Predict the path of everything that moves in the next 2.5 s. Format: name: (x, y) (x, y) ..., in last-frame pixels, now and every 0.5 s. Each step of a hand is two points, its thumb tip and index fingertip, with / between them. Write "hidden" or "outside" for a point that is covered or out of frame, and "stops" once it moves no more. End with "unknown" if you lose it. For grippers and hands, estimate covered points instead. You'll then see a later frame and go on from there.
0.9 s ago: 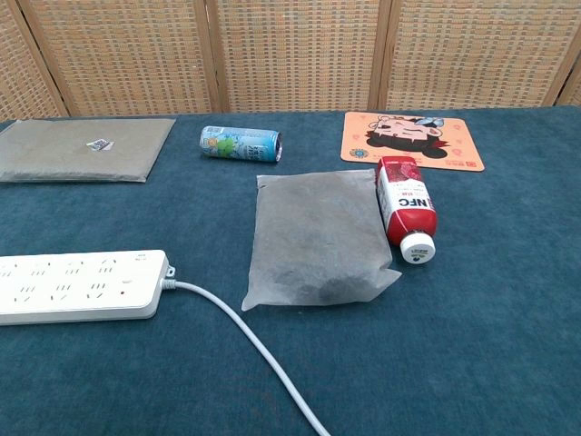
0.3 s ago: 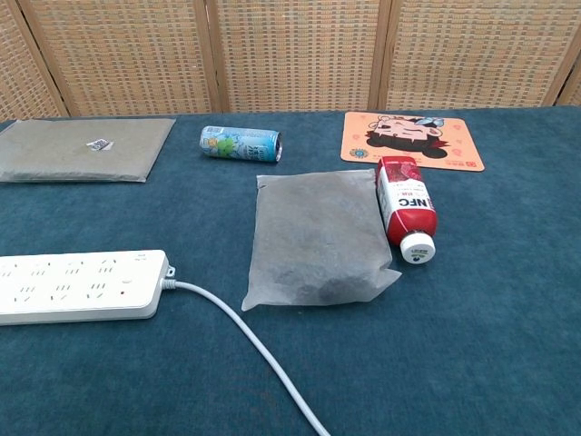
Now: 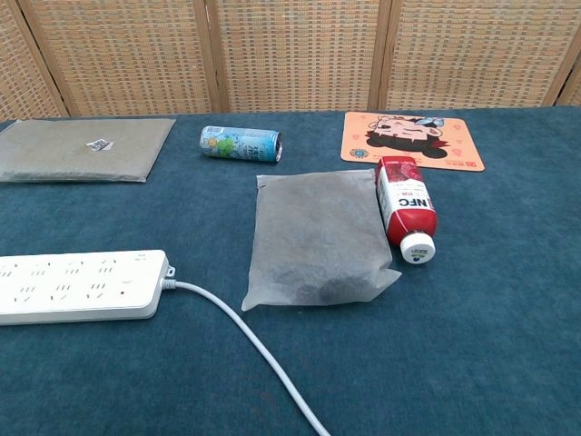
robot hand: outside (32, 271)/(97, 237) (70, 277)/(123, 270) (80, 285)/(130, 277) (73, 254)/(128, 244) outside

